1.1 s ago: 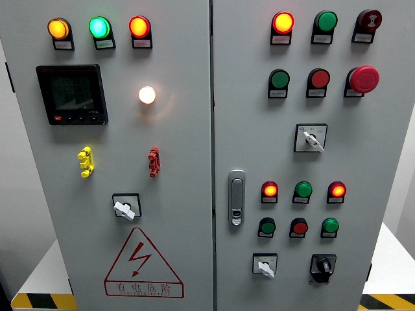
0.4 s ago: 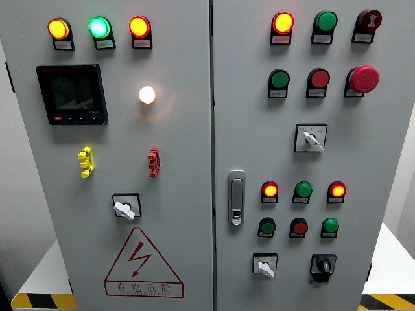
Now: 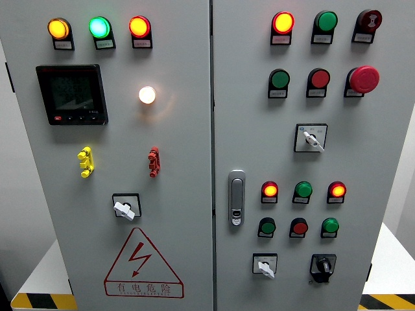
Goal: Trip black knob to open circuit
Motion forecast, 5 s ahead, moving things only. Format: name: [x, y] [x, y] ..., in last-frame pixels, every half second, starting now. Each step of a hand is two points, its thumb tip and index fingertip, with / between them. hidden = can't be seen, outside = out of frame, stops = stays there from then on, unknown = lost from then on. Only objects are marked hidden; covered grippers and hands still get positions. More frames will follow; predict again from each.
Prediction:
robot hand: outside outside outside outside outside outside outside [331, 307]/[335, 285] [326, 298]/[329, 276] [324, 299]/[330, 279] [321, 298]/[329, 279]

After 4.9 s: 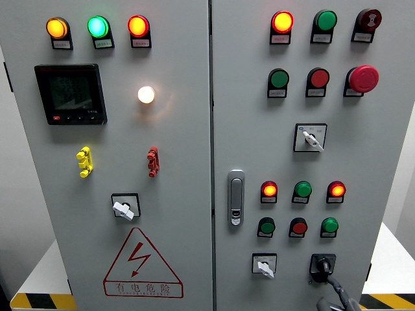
robot hand: [322, 299]/[329, 279] [319, 297]/[327, 278] [315, 298]/[324, 279] [312, 299]/[322, 279] [312, 298]/[322, 279] [318, 299]/[326, 279] [330, 302]/[332, 281] [341, 305]/[344, 285] [344, 310]/[347, 294] [342, 310]/[345, 301] [338, 310]/[341, 306]

